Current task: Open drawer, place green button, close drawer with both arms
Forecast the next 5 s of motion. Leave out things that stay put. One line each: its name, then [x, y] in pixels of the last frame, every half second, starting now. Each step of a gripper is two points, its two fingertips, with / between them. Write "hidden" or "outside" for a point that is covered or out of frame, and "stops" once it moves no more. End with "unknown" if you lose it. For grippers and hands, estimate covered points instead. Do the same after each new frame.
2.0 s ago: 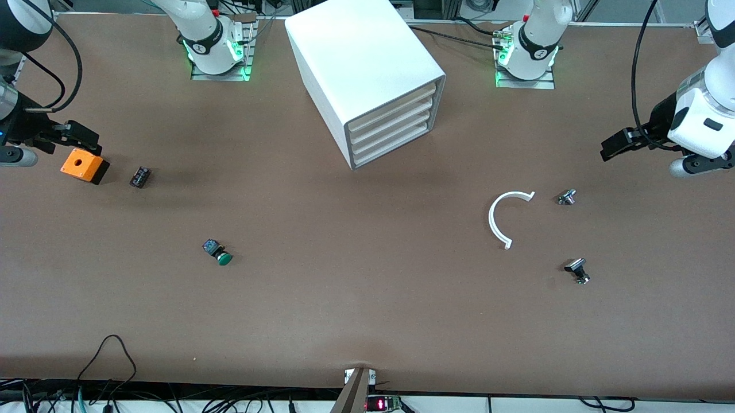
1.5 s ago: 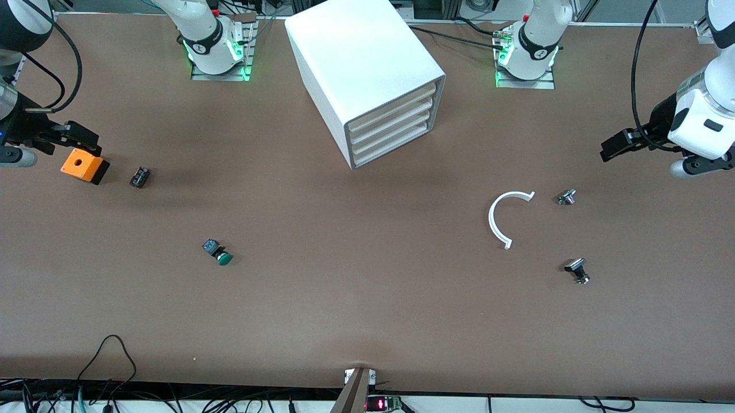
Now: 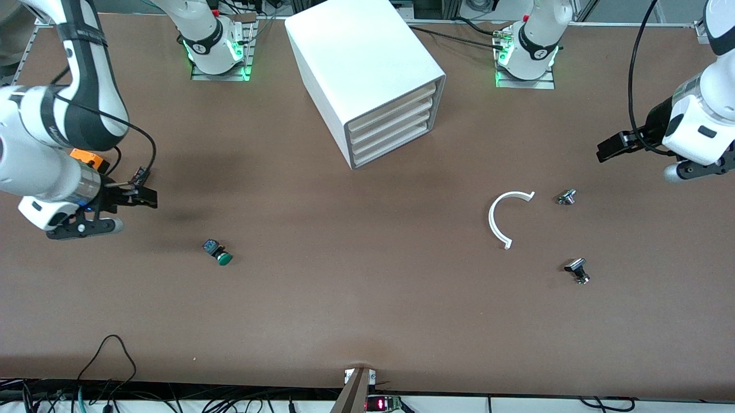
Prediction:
green push button: [218, 252] [218, 252] [218, 252] [218, 252] [218, 252] [218, 252] [218, 254] [219, 257] [220, 257] [279, 240] [340, 211]
white drawer: [371, 112] [371, 112] [371, 112] [371, 112] [371, 112] [371, 112] [376, 119] [398, 145] [403, 151] stops
robot's left gripper: [600, 157]/[642, 147] [566, 169]/[603, 160] [494, 165]/[519, 160] [432, 152]/[451, 153] [407, 134]/[421, 138] [397, 125]/[406, 127] [399, 127]/[403, 129] [431, 172]/[434, 173] [435, 182]/[444, 185] [500, 211]/[523, 225] [587, 187]/[622, 205]
robot's right gripper: [117, 210]/[154, 205] [143, 226]/[178, 218] [173, 234]/[204, 220] [183, 254]/[209, 232] [190, 263]/[212, 239] [196, 263]/[217, 240] [206, 257]/[216, 247] [209, 261]/[218, 251] [209, 259]/[220, 248] [268, 245]/[276, 231] [331, 221]/[335, 206]

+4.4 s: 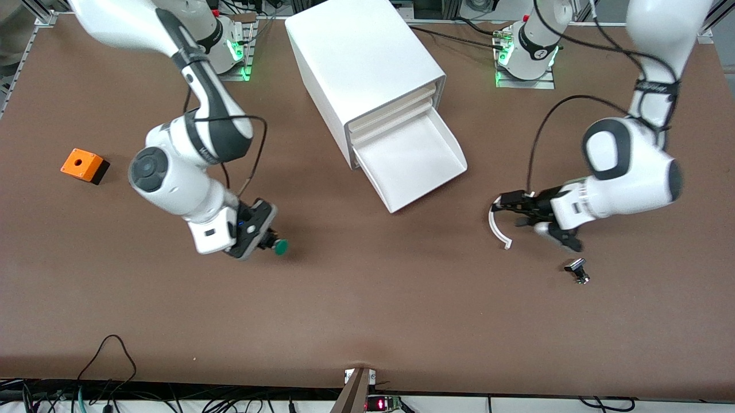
green push button: [272, 243] [334, 214] [385, 190] [403, 178] [405, 174] stops
robot's left gripper: [490, 208]/[512, 222] [577, 192]/[612, 211] [626, 151]/[671, 158] [630, 148]/[676, 151] stops
robot's right gripper: [259, 247]/[268, 234] [324, 224]/[329, 208] [375, 200]/[374, 186] [394, 192]/[391, 179] [402, 186]/[395, 175] [403, 182]/[397, 172] [408, 187]/[397, 166] [412, 189]/[400, 163] [393, 181]/[390, 148] [327, 192]/[353, 162] [281, 209]/[319, 193]

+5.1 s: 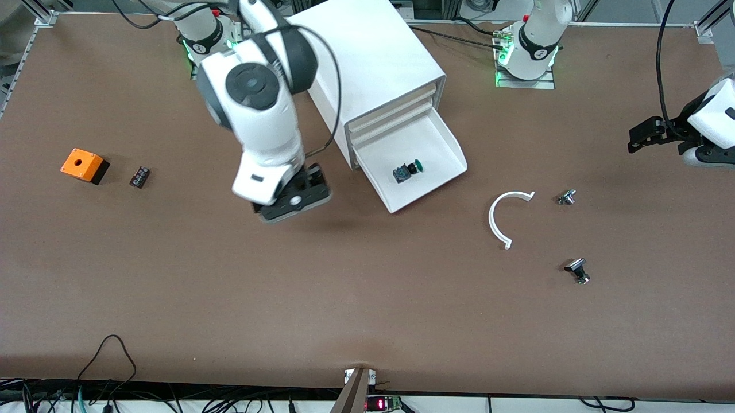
green push button: [408, 171] [408, 171] [408, 171] [408, 171] [408, 171] [408, 171] [408, 171] [408, 171] [408, 171] [408, 171] [388, 143]
white drawer: [403, 151] [403, 151] [403, 151] [403, 151] [403, 151] [403, 151] [403, 151] [403, 151] [403, 151] [403, 151] [383, 126]
robot's left gripper: [631, 149]/[678, 151] [632, 149]/[678, 151] [632, 149]/[678, 151] [632, 149]/[678, 151] [632, 149]/[678, 151] [626, 151]/[671, 154] [602, 161]/[643, 163] [520, 197]/[552, 185] [461, 213]/[486, 197] [430, 202]/[454, 188] [405, 173]/[430, 161]
robot's right gripper: [273, 212]/[312, 197] [166, 223]/[210, 223] [90, 214]/[134, 222] [59, 187]/[103, 196] [65, 175]/[110, 178] [65, 165]/[109, 167] [64, 166]/[107, 168] [57, 164]/[101, 166] stops

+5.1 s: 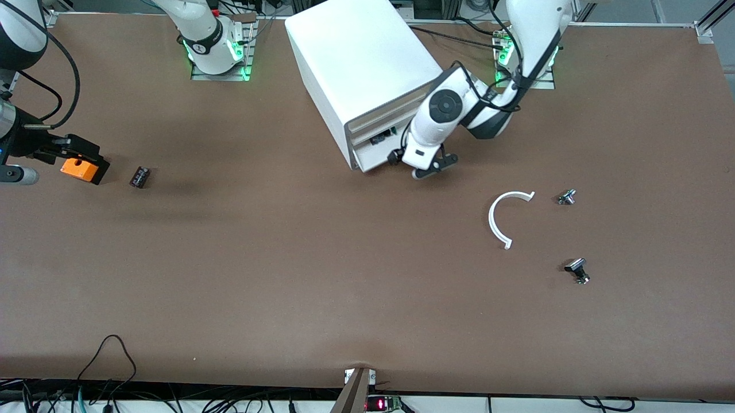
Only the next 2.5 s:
robot's left gripper: [395, 161]/[421, 150] [386, 147]/[412, 137] [417, 174]/[444, 166] [511, 189]/[546, 190] [583, 151]/[626, 152] [604, 154]/[647, 152]

